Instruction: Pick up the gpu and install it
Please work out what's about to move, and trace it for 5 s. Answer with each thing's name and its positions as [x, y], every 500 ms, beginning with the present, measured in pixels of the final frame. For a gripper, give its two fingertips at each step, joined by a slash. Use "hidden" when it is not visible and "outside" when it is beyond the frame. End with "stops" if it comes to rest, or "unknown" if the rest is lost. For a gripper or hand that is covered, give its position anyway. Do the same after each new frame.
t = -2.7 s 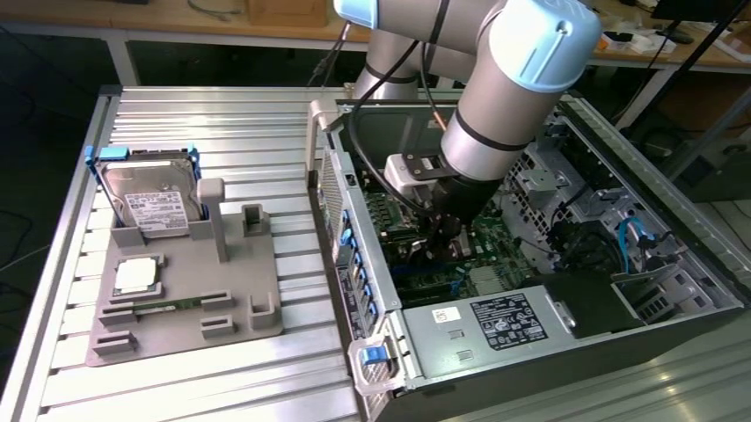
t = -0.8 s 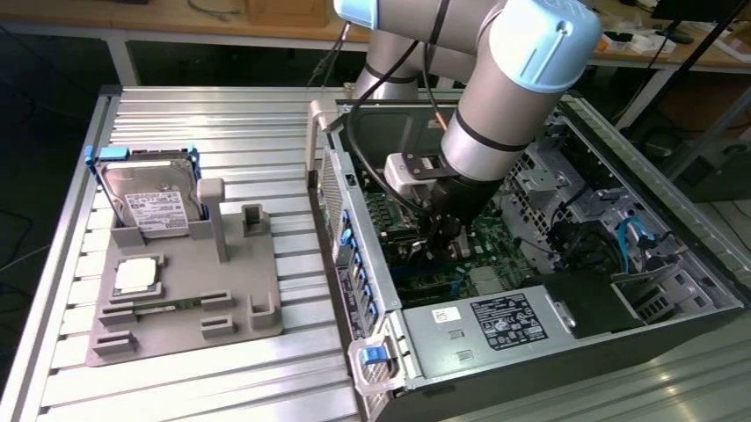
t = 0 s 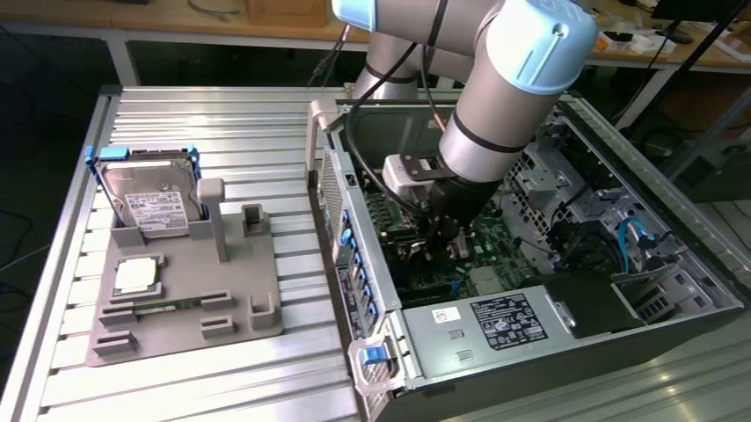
gripper: [417, 249]/[421, 260] [416, 250]/[420, 261] [415, 250]/[420, 261] [416, 249]/[420, 260] [418, 247]/[422, 258] [418, 246]/[422, 257] [414, 252]/[418, 263] [414, 239]/[420, 254] [414, 240]/[414, 240] stops

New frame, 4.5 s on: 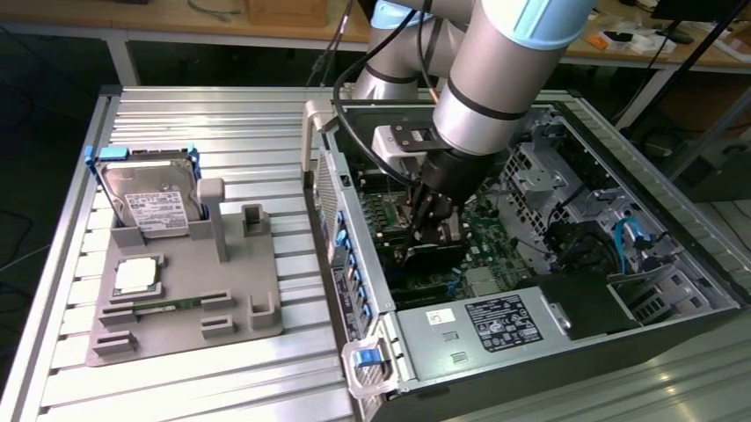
gripper: [414, 240]/[414, 240] [414, 240]/[414, 240] [413, 240]/[413, 240] [408, 241]/[408, 241] [402, 241]/[402, 242] [393, 242]/[393, 243] [388, 243]/[389, 243] stops

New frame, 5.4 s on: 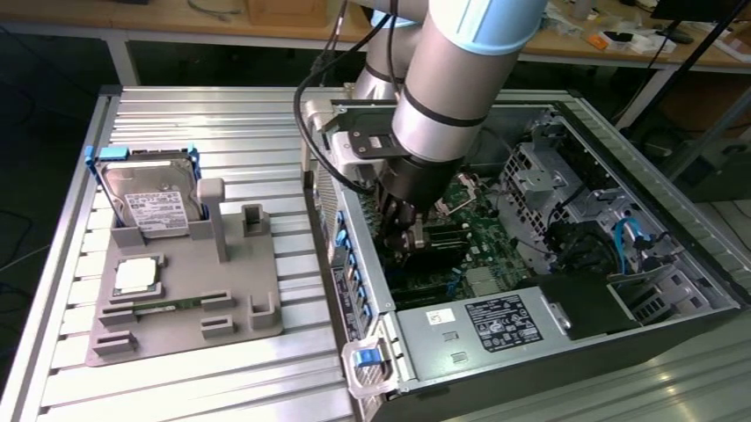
gripper: [384, 246]/[384, 246] [383, 248]/[383, 248] [382, 250]/[383, 250] [383, 249]/[383, 249] [386, 239]/[386, 239] [389, 231]/[389, 231] [390, 227]/[390, 227] [385, 227]/[386, 227] [378, 227]/[378, 227] [374, 229]/[374, 229] [372, 232]/[372, 232]

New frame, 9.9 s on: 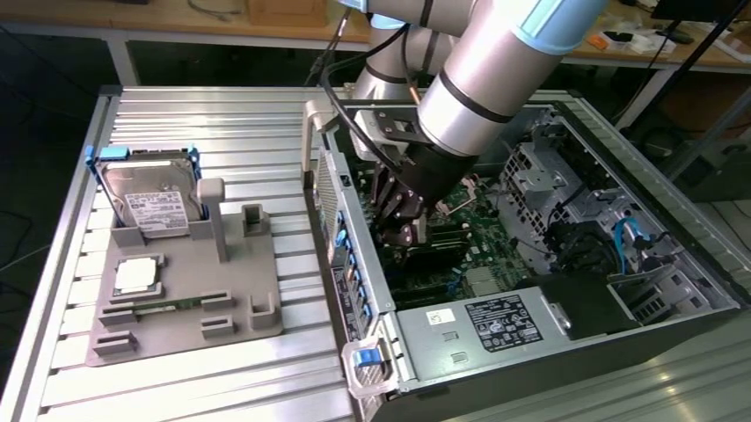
gripper: [370, 243]/[370, 243] [365, 242]/[366, 243] [367, 242]/[367, 242] [368, 245]/[368, 245] [374, 245]/[374, 246] [378, 243]/[379, 244] [384, 240]/[384, 240] [388, 239]/[388, 240] stops

